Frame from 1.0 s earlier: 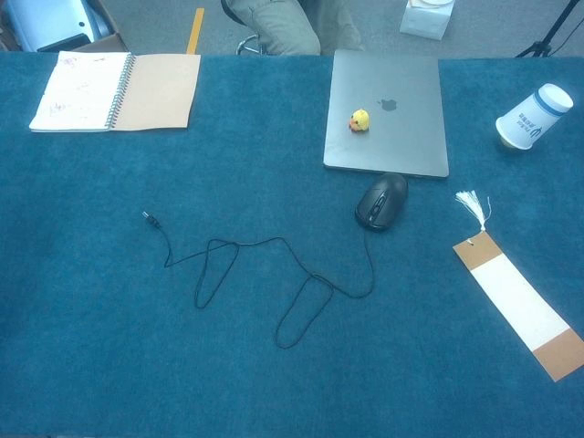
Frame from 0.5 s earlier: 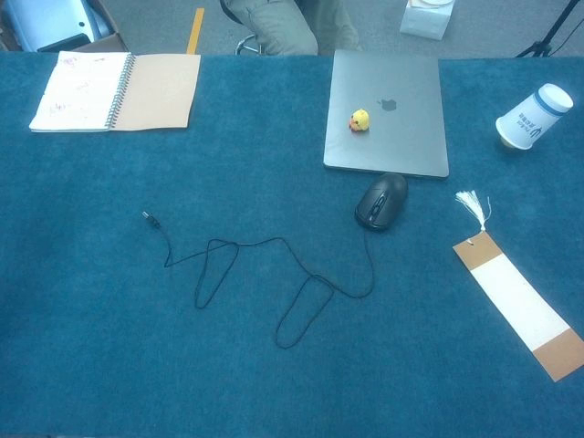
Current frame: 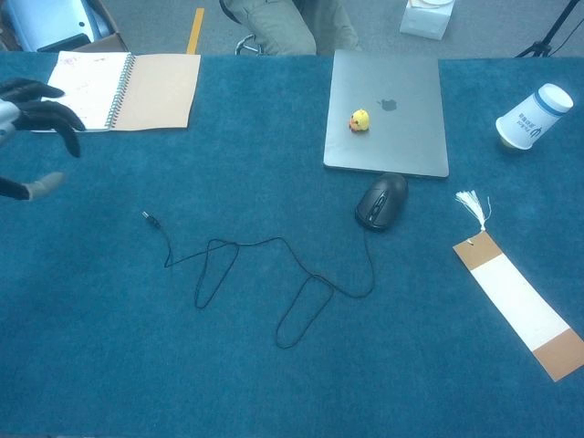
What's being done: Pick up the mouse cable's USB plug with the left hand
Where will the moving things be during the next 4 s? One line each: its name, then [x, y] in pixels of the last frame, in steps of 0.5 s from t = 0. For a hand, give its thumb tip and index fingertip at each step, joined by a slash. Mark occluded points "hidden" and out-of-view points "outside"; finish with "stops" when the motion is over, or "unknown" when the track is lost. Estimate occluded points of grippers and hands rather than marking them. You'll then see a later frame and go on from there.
black USB plug of the mouse cable: [151, 220] [151, 220] [151, 220] [151, 220] [151, 220] [150, 221] [150, 218] [165, 175] [184, 141]
left robot hand: [63, 176]/[77, 155] [105, 202]/[120, 185] [136, 219]/[149, 204] [148, 223]/[159, 208] [147, 224]/[156, 212] [148, 227]/[153, 220] [152, 223]/[152, 216] [168, 180]/[167, 171] [187, 148]/[185, 138]

